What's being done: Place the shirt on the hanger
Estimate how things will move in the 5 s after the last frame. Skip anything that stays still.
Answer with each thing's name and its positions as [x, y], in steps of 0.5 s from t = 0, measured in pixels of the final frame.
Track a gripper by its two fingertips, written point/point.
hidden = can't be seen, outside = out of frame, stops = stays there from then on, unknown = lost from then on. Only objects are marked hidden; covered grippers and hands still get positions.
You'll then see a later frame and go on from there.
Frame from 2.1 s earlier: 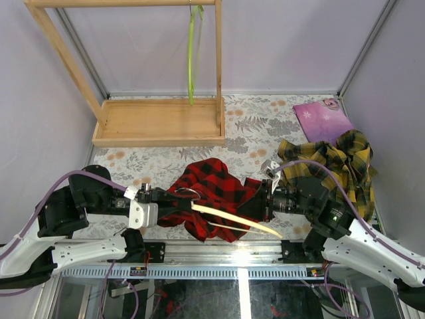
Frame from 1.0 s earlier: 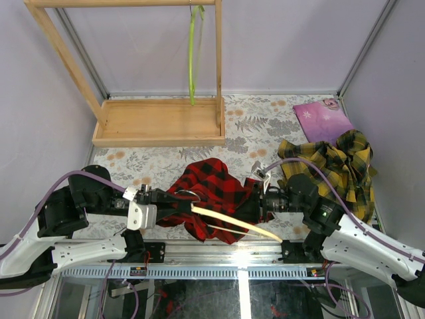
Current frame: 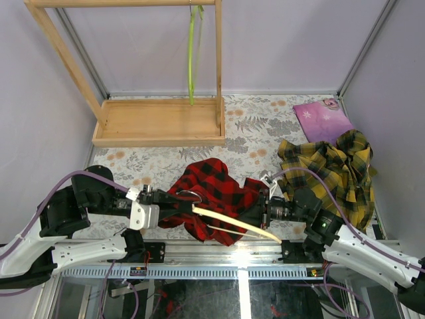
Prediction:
red and black plaid shirt: [211, 201] [206, 201] [203, 200] stops
cream hanger with metal hook: [197, 215] [195, 205] [193, 198] [190, 197] [188, 197] [187, 197] [187, 197] [188, 197] [187, 197] [186, 195] [187, 193]
robot's left gripper: [190, 205]/[189, 208] [187, 198]/[187, 201] [183, 186]/[184, 189] [181, 183]/[181, 186] [181, 186]/[182, 188] [181, 186]/[181, 188] [181, 185]/[182, 188] [181, 185]/[182, 188] [182, 186]/[182, 189] [179, 184]/[179, 186] [178, 182]/[179, 185]
robot's right gripper: [235, 220]/[235, 220] [255, 187]/[255, 187] [265, 177]/[265, 177] [270, 180]/[270, 180] [249, 189]/[253, 186] [241, 200]/[247, 196] [243, 200]/[247, 197] [240, 202]/[243, 200] [241, 201]/[241, 200] [251, 197]/[251, 197] [269, 190]/[269, 190]

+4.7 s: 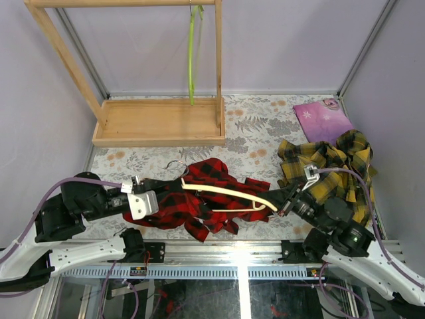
red and black plaid shirt: [199, 201] [202, 199] [206, 198] [208, 196] [210, 193] [209, 192] [204, 197] [203, 201] stops
cream hanger with metal hook: [185, 195] [188, 192] [192, 185] [195, 178] [195, 174] [196, 174] [188, 178] [197, 188] [199, 192] [200, 196] [201, 197]
robot's left gripper: [178, 183]/[179, 186] [179, 180]/[180, 183] [180, 172]/[181, 175] [181, 164]/[181, 166] [179, 160]/[180, 163] [183, 158]/[184, 160] [175, 165]/[176, 167] [187, 175]/[188, 177] [193, 181]/[193, 183] [194, 183]/[195, 185] [197, 186]/[197, 188]
robot's right gripper: [258, 193]/[258, 193] [273, 188]/[273, 188] [281, 182]/[281, 182] [285, 174]/[285, 174] [285, 165]/[285, 165] [284, 155]/[284, 155] [285, 178]/[297, 171] [273, 190]/[285, 172] [233, 198]/[237, 185] [231, 196]/[231, 194] [233, 198]/[233, 196]

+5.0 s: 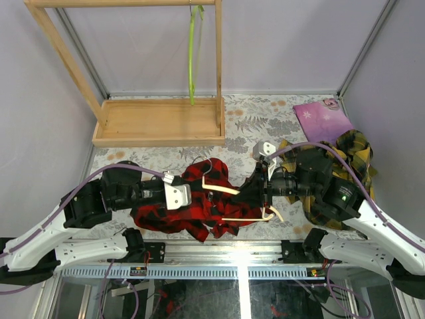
red and black plaid shirt: [201, 203] [200, 203] [198, 202] [194, 202] stops
cream hanger with metal hook: [201, 197] [200, 198] [194, 197] [185, 195] [181, 193] [182, 194] stops
robot's left gripper: [197, 186]/[197, 188] [201, 186]/[201, 191] [199, 188]/[199, 189] [176, 180]/[176, 181] [176, 180]/[177, 181] [178, 180]/[178, 181] [180, 180]/[181, 181] [182, 179]/[182, 180] [182, 179]/[182, 180] [182, 179]/[182, 180] [179, 177]/[179, 178]
robot's right gripper: [232, 198]/[233, 196] [231, 199]/[231, 197] [235, 200]/[238, 187] [284, 183]/[296, 175] [261, 190]/[273, 190] [241, 190]/[247, 193] [239, 190]/[242, 195] [233, 190]/[235, 196] [232, 189]/[233, 192] [234, 190]/[234, 191] [245, 193]/[245, 193]

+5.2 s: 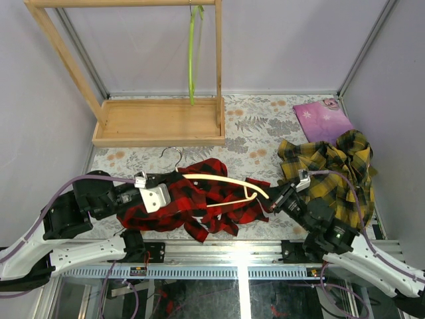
red and black plaid shirt: [193, 201] [195, 199] [198, 199] [201, 198] [202, 195] [205, 192] [207, 189] stops
cream hanger with metal hook: [183, 190] [183, 188] [186, 187] [188, 183] [186, 174] [185, 169] [183, 165] [188, 163] [191, 163] [188, 162] [188, 162]
robot's left gripper: [178, 175]/[178, 176] [177, 174]/[177, 175] [179, 173]/[179, 174] [179, 167]/[179, 168] [174, 157]/[175, 158] [171, 152]/[172, 153] [171, 149]/[172, 150] [177, 149]/[177, 150] [182, 151]/[183, 151] stops
robot's right gripper: [252, 190]/[252, 190] [269, 183]/[269, 183] [278, 184]/[278, 184] [282, 179]/[282, 179] [274, 176]/[274, 176] [275, 167]/[275, 167] [276, 156]/[276, 156] [269, 152]/[269, 152] [268, 144]/[268, 144] [260, 141]/[260, 141] [259, 143]/[259, 143]

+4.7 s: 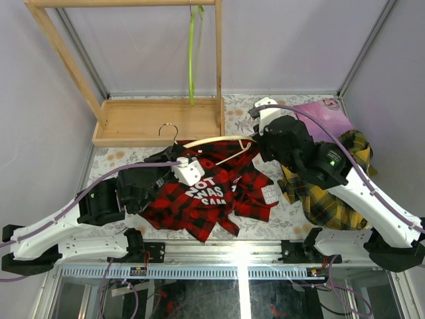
red and black plaid shirt: [209, 187] [210, 188] [212, 187] [216, 188] [207, 201] [210, 202] [212, 203] stops
cream hanger with metal hook: [187, 161] [188, 163] [190, 164] [193, 170] [196, 193] [200, 202] [203, 205] [204, 207] [206, 207] [210, 202] [215, 196]
robot's left gripper: [177, 150]/[178, 151] [180, 152]/[180, 153] [182, 155]/[182, 155] [184, 156]/[185, 158] [190, 181]/[191, 183] [200, 190]/[200, 192] [202, 191]/[202, 193] [203, 192]/[203, 194] [204, 190]/[204, 195] [195, 175]/[199, 195] [188, 166]/[198, 192]
robot's right gripper: [256, 142]/[256, 142] [258, 143]/[258, 143] [264, 143]/[264, 143] [270, 132]/[270, 132] [270, 167]/[284, 156] [237, 187]/[244, 175] [221, 197]/[224, 191] [218, 201]/[219, 199] [220, 201]/[220, 199] [227, 197]/[228, 194] [233, 188]/[235, 186]

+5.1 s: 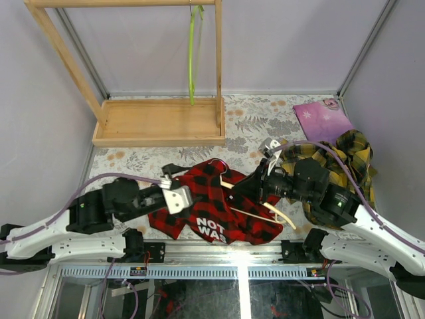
red and black plaid shirt: [215, 203] [215, 204] [214, 205] [214, 205] [213, 205] [211, 202] [208, 202] [207, 202] [207, 202] [212, 192] [216, 182]
cream hanger with metal hook: [216, 195] [216, 201] [216, 207] [215, 209] [213, 210] [195, 201] [188, 189] [191, 180] [192, 178] [197, 162] [202, 146]
robot's left gripper: [195, 171]/[203, 196] [200, 183]/[204, 203] [208, 199]/[208, 207] [214, 204]/[214, 210] [213, 203]/[213, 205] [192, 194]/[192, 195] [184, 183]/[184, 184] [185, 169]/[186, 170] [187, 168]/[187, 169] [191, 164]/[191, 166] [195, 115]/[196, 116]
robot's right gripper: [233, 189]/[234, 186] [233, 196]/[234, 194] [232, 204]/[232, 201] [229, 206]/[229, 203] [230, 205]/[232, 199] [278, 183]/[289, 177] [273, 196]/[284, 198] [251, 189]/[262, 192] [245, 192]/[252, 195] [249, 184]/[249, 184] [273, 115]/[273, 115]

